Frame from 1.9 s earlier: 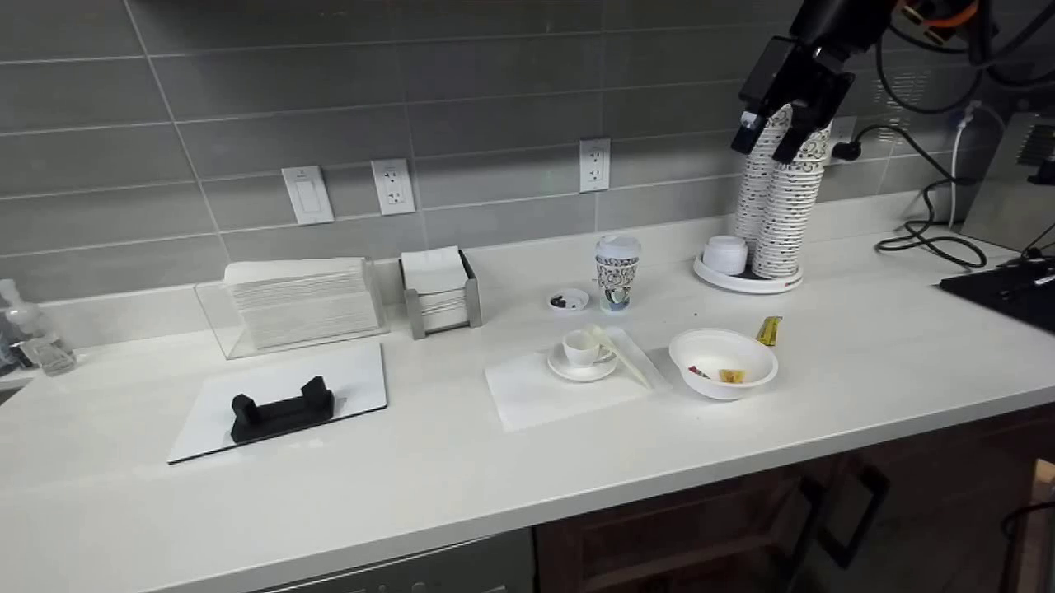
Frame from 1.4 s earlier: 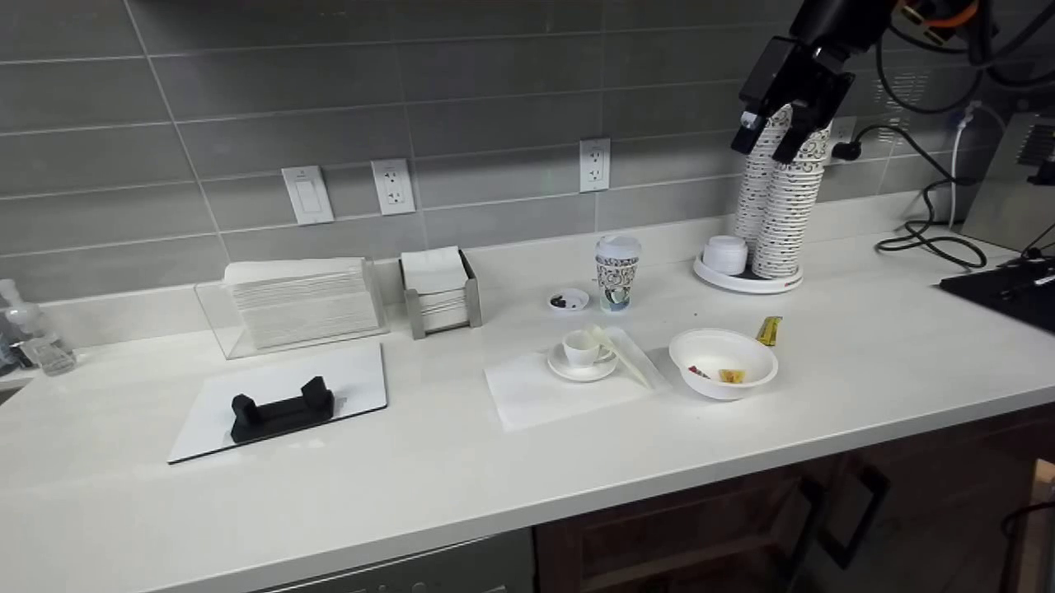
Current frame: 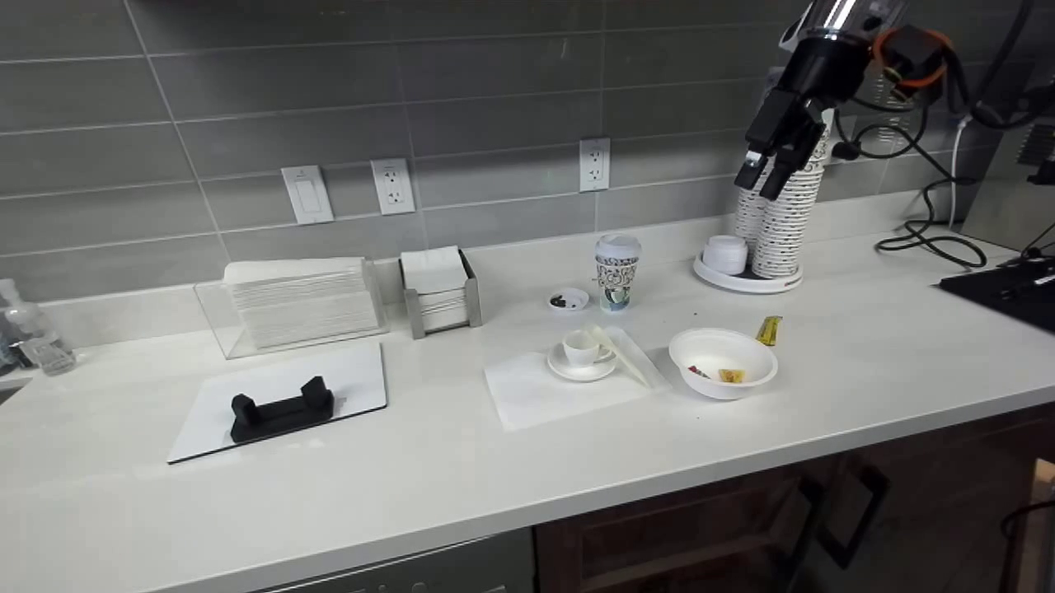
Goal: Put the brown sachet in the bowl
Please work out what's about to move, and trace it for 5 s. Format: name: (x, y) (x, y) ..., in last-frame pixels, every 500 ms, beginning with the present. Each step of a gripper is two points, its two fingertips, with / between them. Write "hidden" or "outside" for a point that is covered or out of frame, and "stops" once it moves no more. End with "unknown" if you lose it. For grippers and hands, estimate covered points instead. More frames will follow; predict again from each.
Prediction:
gripper: (768, 198)/(745, 189) (745, 236)/(725, 229) (739, 260)/(717, 257) (744, 295)/(722, 297) (744, 297)/(722, 298) (753, 322)/(732, 326) (753, 339)/(735, 342) (750, 341)/(736, 347) (750, 343)/(741, 352) stops

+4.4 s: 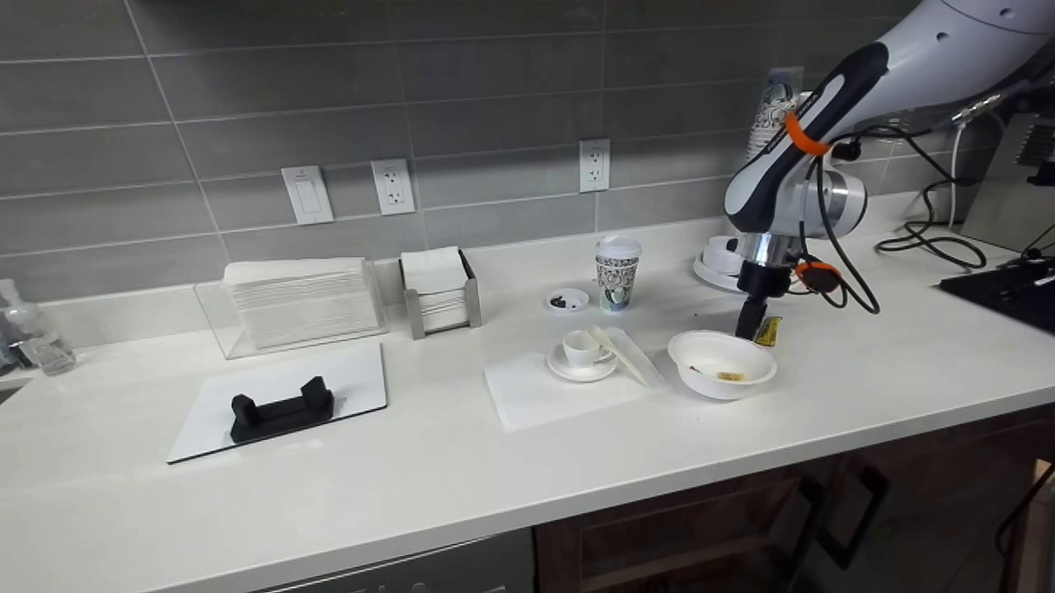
brown sachet: hidden hidden hidden hidden hidden hidden hidden hidden (736, 316) (765, 304) (777, 300)
gripper: (747, 347)/(741, 360) (743, 346)/(739, 359) (739, 345)/(737, 356) (738, 344)/(736, 354) (737, 344)/(735, 352) (736, 341)/(734, 347) (735, 342)/(734, 345) (735, 341)/(735, 341) (746, 320)/(746, 321) (780, 308)/(780, 308) (794, 304)/(794, 304)

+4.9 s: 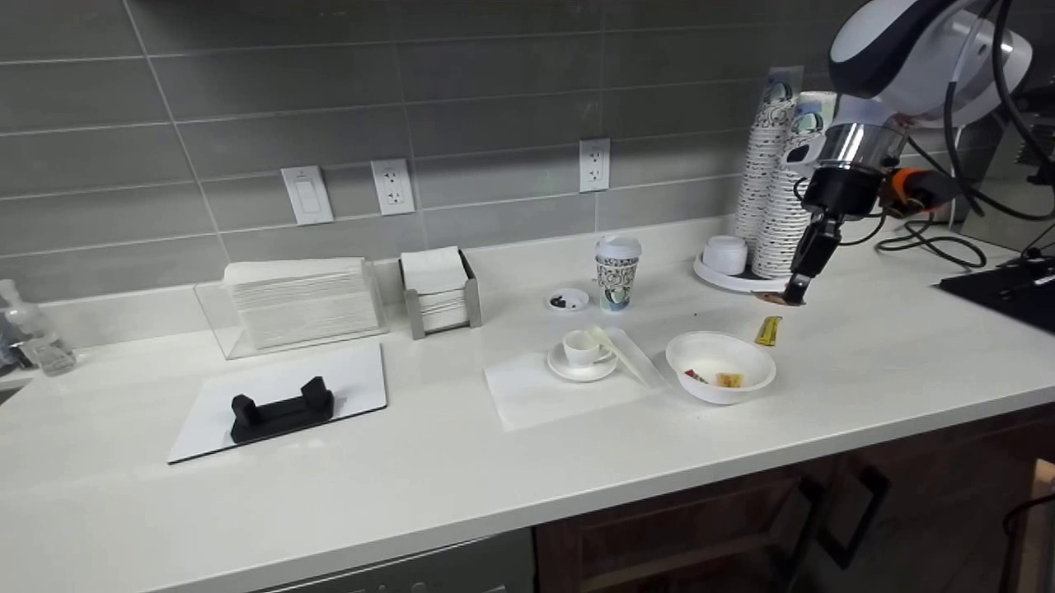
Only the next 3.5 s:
brown sachet: (778, 298) (771, 310) (763, 321) (742, 329) (734, 352) (734, 377) stops
gripper: (793, 303)/(793, 303) (796, 306)/(796, 306) (780, 326)/(781, 326) (754, 335)/(754, 335) (744, 341)/(744, 342) (737, 347)/(734, 354) (751, 304)/(740, 321) (840, 242)/(810, 261)

